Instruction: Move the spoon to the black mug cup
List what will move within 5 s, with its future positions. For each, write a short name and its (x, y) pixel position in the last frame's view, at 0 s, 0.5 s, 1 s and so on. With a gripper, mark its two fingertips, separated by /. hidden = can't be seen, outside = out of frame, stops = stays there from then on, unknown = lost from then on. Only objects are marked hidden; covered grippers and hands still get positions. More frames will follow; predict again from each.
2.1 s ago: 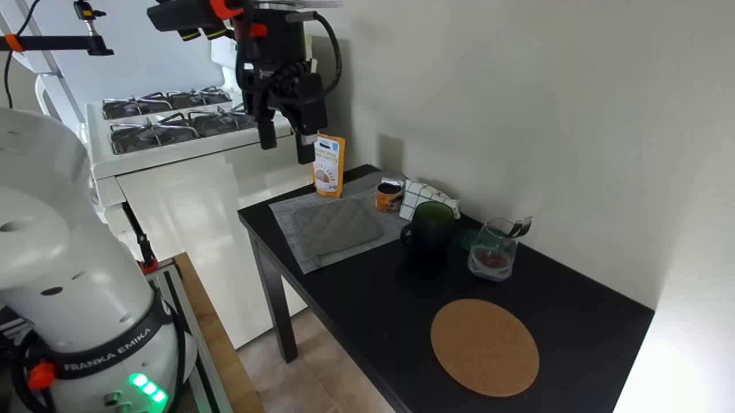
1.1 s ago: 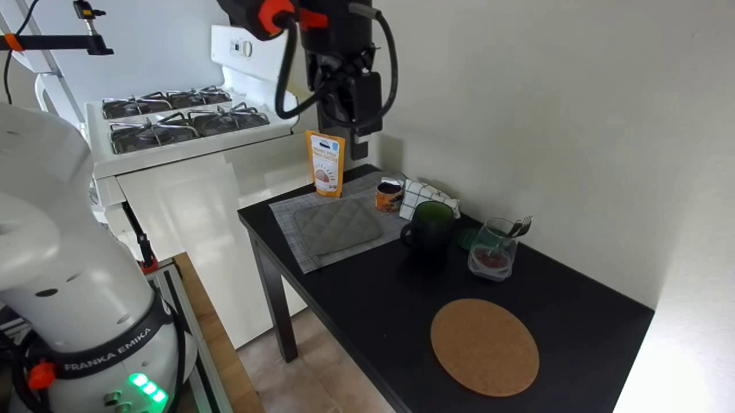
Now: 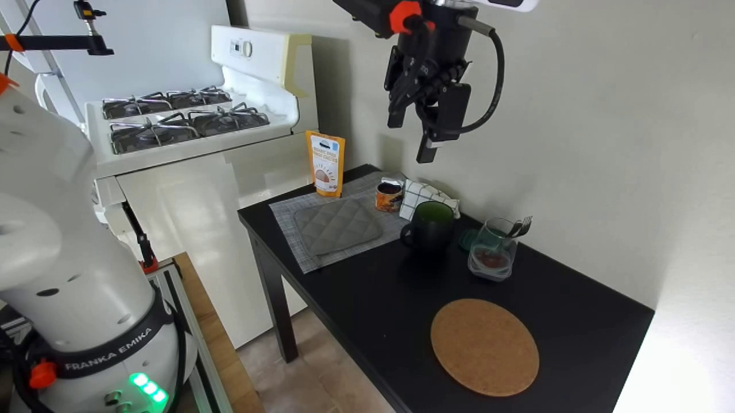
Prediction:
gripper: (425, 163)/(396, 131) (455, 171)/(424, 139) (521, 196)/(488, 164) (532, 199)/(501, 171) (520, 209)/(496, 180) (518, 231)/(496, 201) (516, 234)/(500, 213) (513, 232)/(501, 215) (512, 234)/(502, 218) (518, 239)/(508, 223) (522, 233)/(521, 231)

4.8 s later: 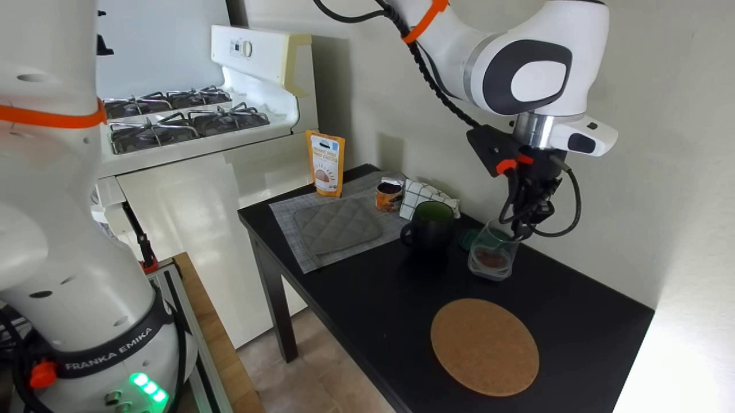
metal spoon: (504, 241) (506, 239) (502, 235) (481, 176) (469, 159) (473, 168) (481, 181) (489, 194) (489, 194) (489, 194) (476, 185)
clear glass jar: (493, 250) (494, 250) (489, 244) (475, 234) stops
small green cup: (478, 240) (478, 240) (477, 239) (492, 239) (501, 242) stops
gripper: (520, 236)/(517, 232) (528, 228)/(526, 226) (521, 218)/(519, 216) (496, 147)/(494, 145) (490, 128)/(487, 127) (494, 138)/(491, 136) (499, 157)/(496, 155) (520, 170)/(516, 169) (519, 170)/(516, 168) (519, 170)/(516, 168) (511, 178)/(507, 177)

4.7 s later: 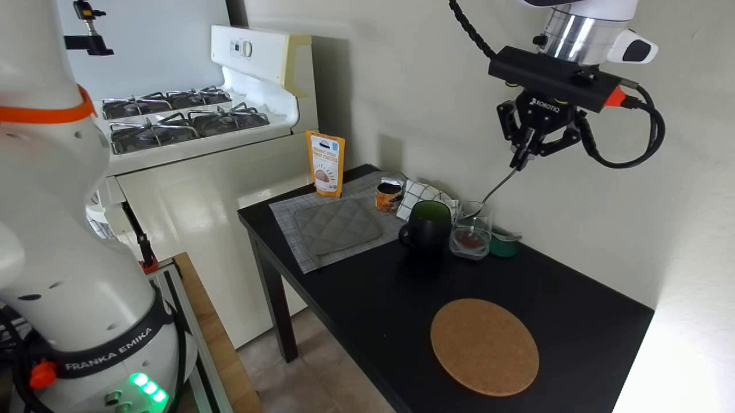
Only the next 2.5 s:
metal spoon: (489, 194) (469, 181) (449, 168) (437, 180) (442, 196) (440, 219)
gripper: (520, 171)/(516, 169) (501, 178)/(497, 176) (473, 142)/(469, 140) (454, 156)/(451, 155) (458, 174)/(455, 173) (455, 196)/(442, 190)

